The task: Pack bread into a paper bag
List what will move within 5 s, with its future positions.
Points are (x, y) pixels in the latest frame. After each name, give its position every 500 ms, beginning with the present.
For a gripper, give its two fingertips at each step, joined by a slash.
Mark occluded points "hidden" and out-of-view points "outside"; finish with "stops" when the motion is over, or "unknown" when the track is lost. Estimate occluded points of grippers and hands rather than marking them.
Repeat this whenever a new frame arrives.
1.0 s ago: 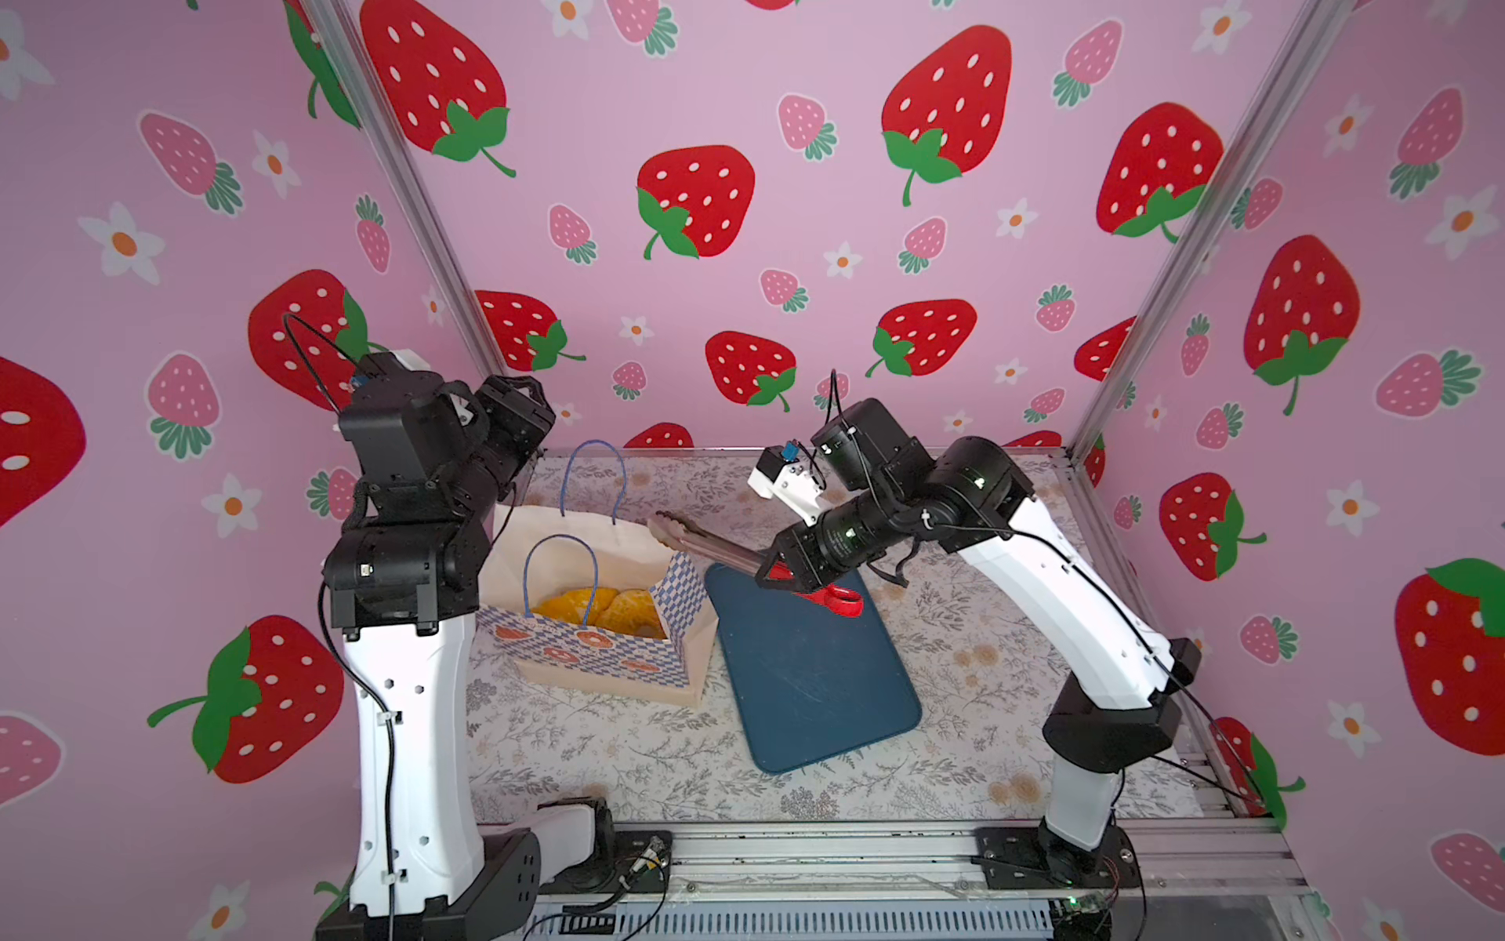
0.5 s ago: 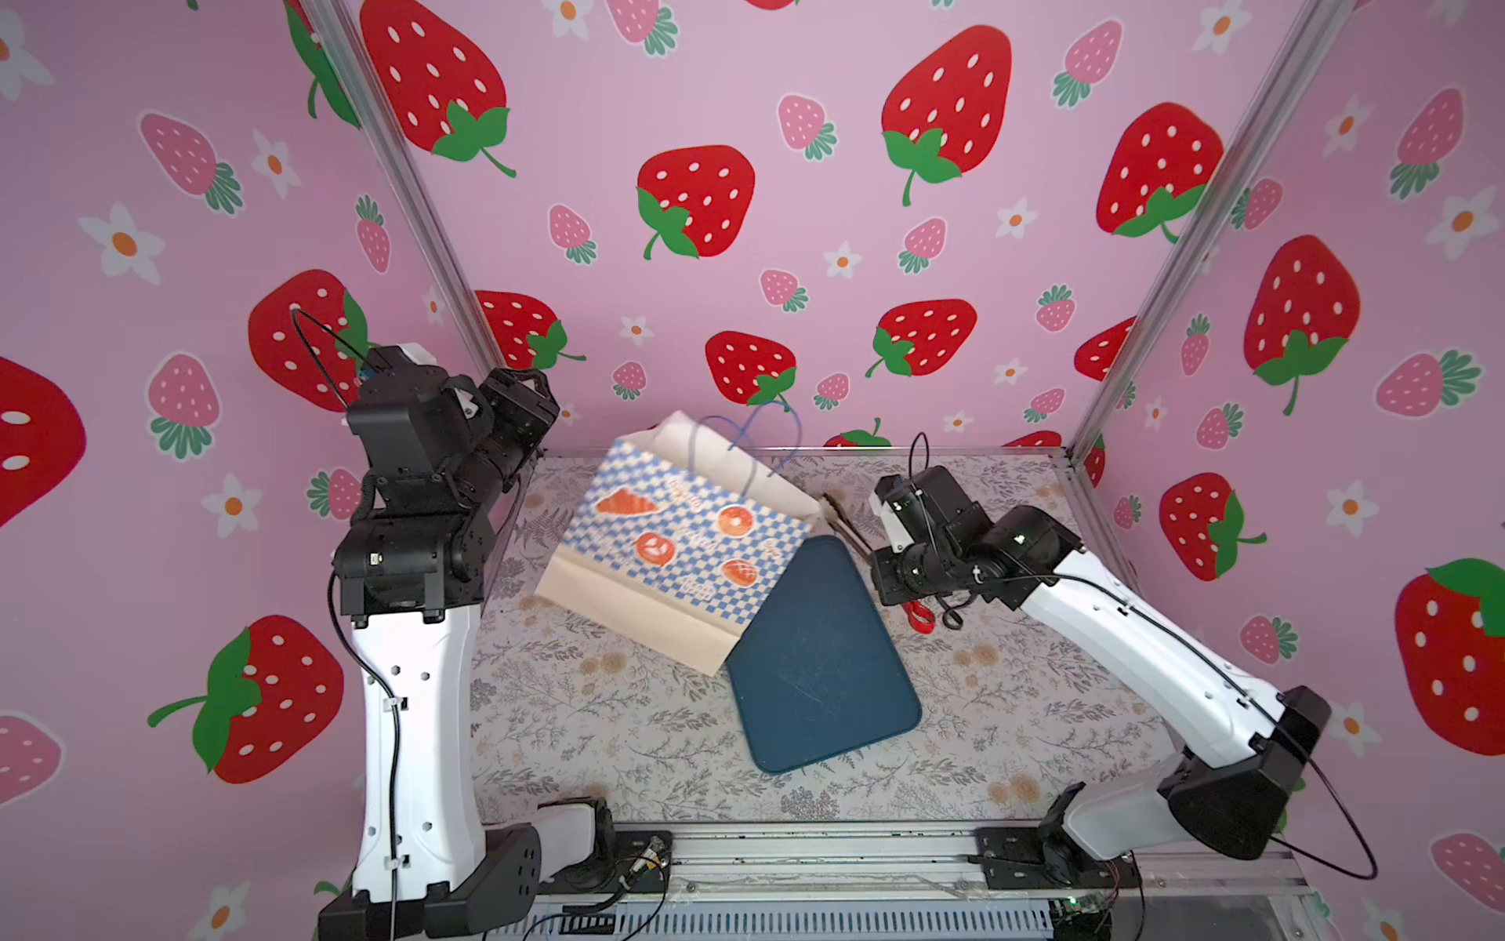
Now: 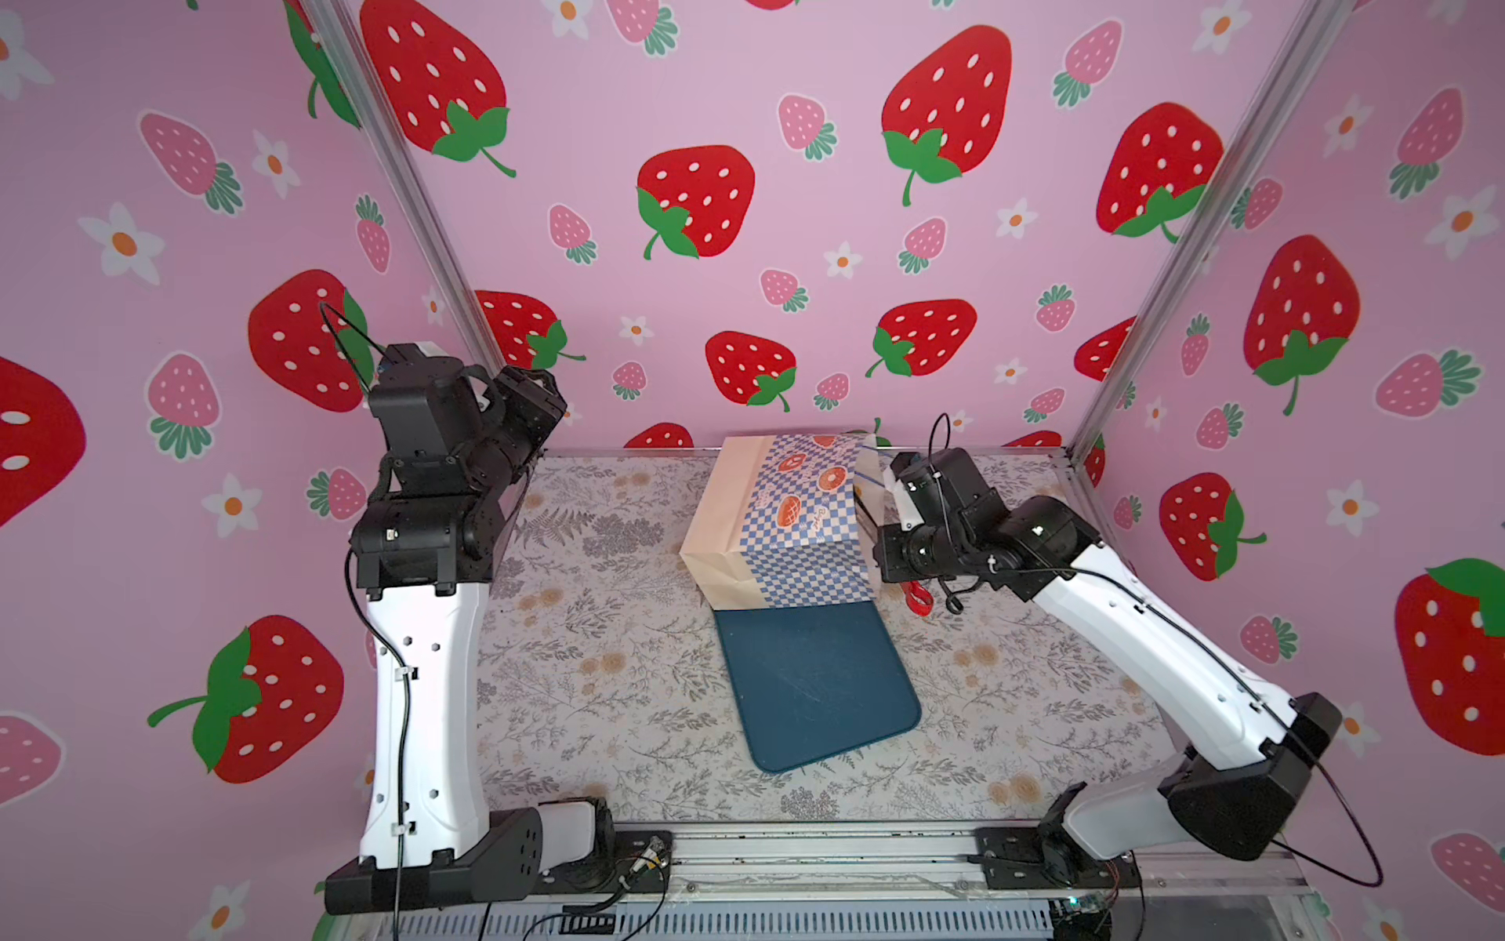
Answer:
blue checkered paper bag: (776, 522) (752, 510) (720, 501) (677, 518) (658, 525) (653, 536) stops
red-handled metal tongs: (894, 548) (847, 503) (764, 489) (694, 534) (701, 539) (721, 519) (792, 502) (947, 587) (969, 624) (962, 638) (962, 638)
long golden ridged bread: hidden (825, 473) (757, 461) (684, 449) (651, 468) (636, 487) (630, 494) (630, 494) (630, 494) (630, 494) hidden
golden bread roll: hidden hidden hidden (680, 501) (670, 501) (660, 531) (656, 543) (656, 543) (656, 543) (656, 543) hidden
left gripper: (536, 395)/(560, 414) (541, 391)/(564, 409) (543, 388)/(567, 407) (548, 383)/(571, 402) (550, 383)/(574, 402) (554, 382)/(577, 401) (557, 381)/(580, 400) (550, 379)/(573, 398) (554, 390)/(577, 409) (579, 438)/(597, 456) (701, 510)/(722, 534)
right gripper: (891, 572)/(910, 565) (844, 529)/(863, 520) (769, 513)/(785, 501) (701, 553)/(715, 539) (710, 560)/(724, 546) (734, 545)/(748, 531) (803, 535)/(819, 523) (940, 609)/(962, 609) (956, 643)/(981, 647) (941, 645)/(988, 663) (936, 626)/(990, 647)

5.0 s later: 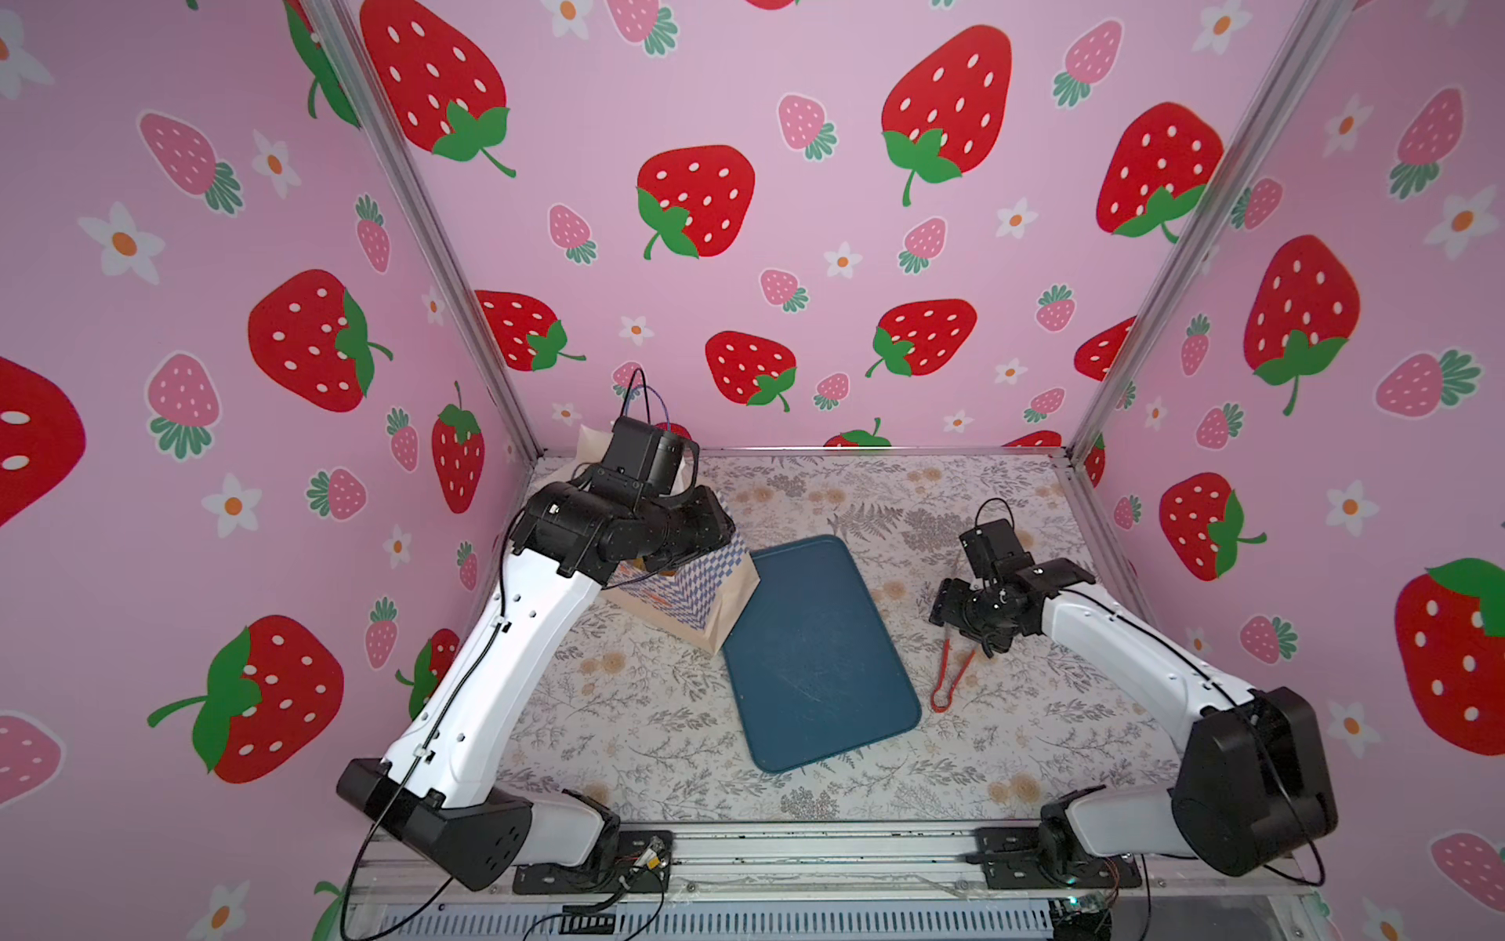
blue checkered paper bag: (651, 541) (651, 541) (645, 536) (601, 497) (597, 468) stops
long golden ridged bread: hidden (630, 494) (624, 488) (576, 442) (562, 433) hidden (562, 433) stops
left gripper: (701, 510)/(722, 534) (703, 508)/(720, 529) (721, 491)/(730, 500) (677, 452)/(686, 458) (667, 423)/(680, 428) (623, 388)/(663, 395) (560, 598)/(649, 590) (590, 593)/(670, 590) (595, 600)/(670, 595) (581, 581)/(661, 576) (581, 581)/(661, 576)
right gripper: (936, 626)/(990, 647) (931, 626)/(990, 649) (938, 624)/(993, 650) (940, 625)/(996, 651) (940, 626)/(997, 652) (936, 626)/(997, 652) (1009, 565)/(1075, 581) (985, 558)/(1053, 567) (1004, 558)/(1065, 572) (991, 590)/(1050, 599) (967, 581)/(1030, 588)

